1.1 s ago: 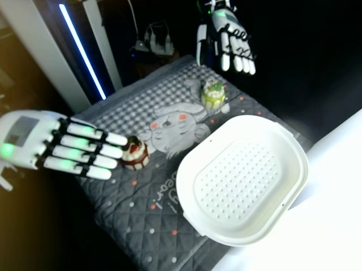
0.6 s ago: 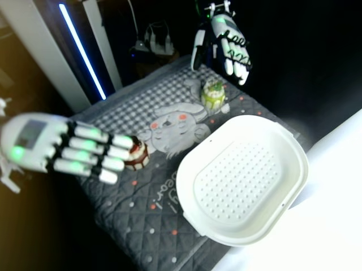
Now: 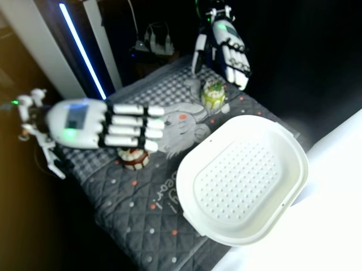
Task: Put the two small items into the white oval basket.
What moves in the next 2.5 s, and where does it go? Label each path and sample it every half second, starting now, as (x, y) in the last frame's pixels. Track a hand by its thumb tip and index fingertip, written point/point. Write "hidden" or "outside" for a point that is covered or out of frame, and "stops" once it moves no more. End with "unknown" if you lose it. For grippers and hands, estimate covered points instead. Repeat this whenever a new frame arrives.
green toy cake: (213, 95) (213, 95) (210, 87) (213, 70) (236, 102) (258, 133)
left hand: (127, 124)/(164, 111) (129, 139)/(165, 135) (132, 143)/(160, 150) (136, 131)/(153, 135) (175, 148)/(201, 152) (214, 165)/(250, 168)
right hand: (194, 74)/(231, 82) (195, 87)/(225, 103) (199, 90)/(213, 102) (202, 79)/(212, 83) (218, 106)/(247, 123) (235, 134)/(282, 162)

